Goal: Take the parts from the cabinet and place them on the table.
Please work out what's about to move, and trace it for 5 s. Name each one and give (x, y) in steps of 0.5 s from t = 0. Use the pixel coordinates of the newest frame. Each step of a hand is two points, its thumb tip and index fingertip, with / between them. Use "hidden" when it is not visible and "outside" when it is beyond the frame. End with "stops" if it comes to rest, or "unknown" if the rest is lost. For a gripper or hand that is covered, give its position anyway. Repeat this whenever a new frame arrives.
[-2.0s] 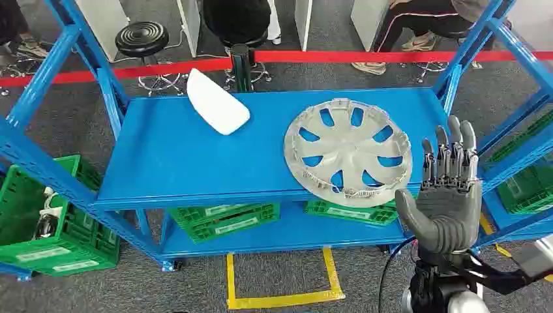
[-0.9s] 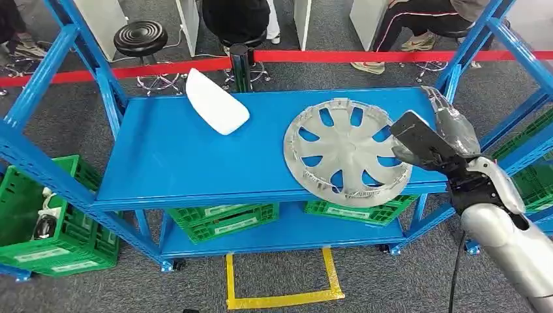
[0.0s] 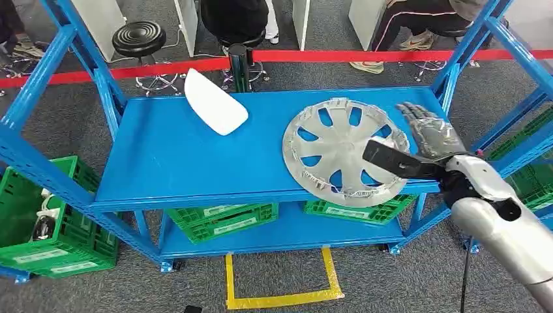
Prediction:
gray plastic wheel cover: (347, 152) (347, 152) (347, 152) (347, 152) (346, 151) (344, 149) (342, 148) (339, 147) (334, 150) stops
right robot hand: (377, 163)/(397, 105) (330, 180)/(334, 125) (331, 194)/(328, 142) (333, 208)/(322, 159) (331, 212)/(317, 170) (326, 204)/(314, 172) (321, 201)/(312, 172) (316, 197)/(309, 173) (301, 183)/(292, 159) (309, 147)/(314, 122) (338, 133)/(344, 105)

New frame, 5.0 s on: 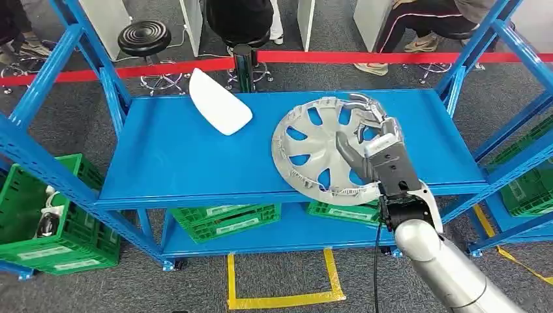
gray plastic wheel cover: (334, 150) (334, 150) (334, 150) (334, 150) (334, 150) (334, 150) (336, 153) (338, 155) (336, 146) (336, 124) (358, 107)
right robot hand: (338, 133)/(344, 105) (331, 144)/(336, 110) (331, 163)/(332, 123) (340, 192)/(333, 149) (350, 221)/(333, 174) (350, 226)/(333, 182) (345, 211)/(335, 184) (343, 202)/(334, 184) (342, 186)/(336, 167) (348, 153)/(348, 131) (380, 140)/(386, 127)

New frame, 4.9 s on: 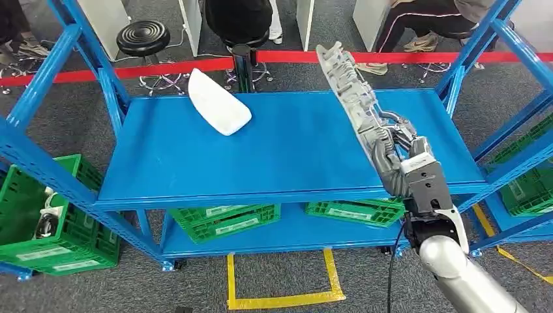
gray plastic wheel cover: (355, 110) (370, 97) (376, 96) (373, 97) (363, 100) (353, 104) (356, 98) (366, 100) (363, 95) (368, 99) (369, 96)
right robot hand: (378, 141)/(382, 128) (391, 138)/(400, 125) (402, 172)/(413, 157) (401, 189)/(413, 173) (392, 193)/(404, 177) (383, 198)/(395, 181) (381, 191)/(395, 175) (394, 192)/(407, 176) (390, 188)/(403, 171) (397, 193)/(410, 176) (394, 189)/(408, 173)

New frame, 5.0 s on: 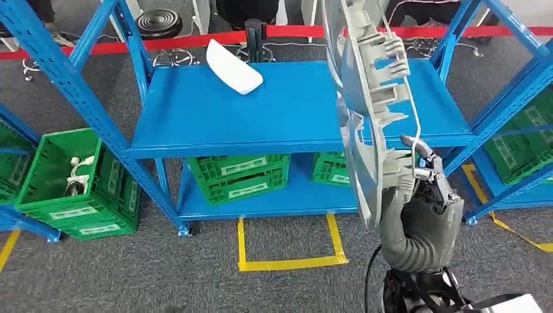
gray plastic wheel cover: (369, 96) (367, 99) (366, 101) (356, 105) (353, 104) (355, 102) (358, 103) (360, 103) (364, 105) (368, 106) (368, 107)
right robot hand: (394, 189)/(408, 173) (389, 192)/(403, 176) (385, 195)/(398, 179) (380, 199)/(393, 182) (376, 197)/(389, 180) (378, 197)/(392, 179) (383, 199)/(398, 181) (389, 201)/(404, 183) (391, 204)/(406, 186) stops

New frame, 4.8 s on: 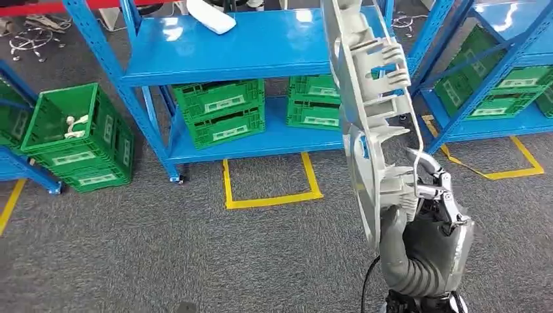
gray plastic wheel cover: (370, 107) (365, 106) (360, 105) (357, 105) (357, 103) (357, 102) (353, 103) (351, 101) (354, 105) stops
right robot hand: (395, 208)/(410, 190) (391, 206)/(406, 188) (388, 204)/(403, 186) (384, 204)/(398, 186) stops

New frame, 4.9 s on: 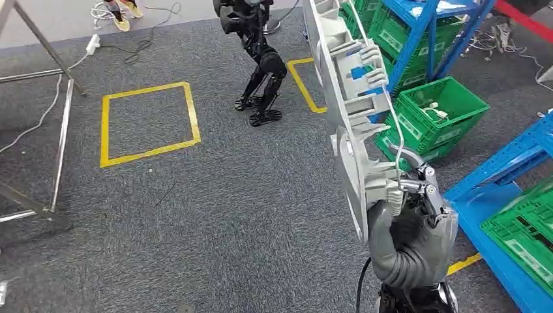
gray plastic wheel cover: (353, 105) (353, 102) (353, 99) (346, 102) (347, 101) (347, 100) (346, 100) (347, 101) (353, 105) (348, 101) (350, 94)
right robot hand: (380, 202)/(395, 184) (379, 201)/(394, 183) (378, 199)/(392, 182) (375, 201)/(390, 183) (374, 198)/(389, 181) (374, 197)/(388, 180) (373, 198)/(388, 180) (374, 199)/(389, 182) (380, 202)/(395, 185) (375, 199)/(389, 181) (377, 190)/(391, 171)

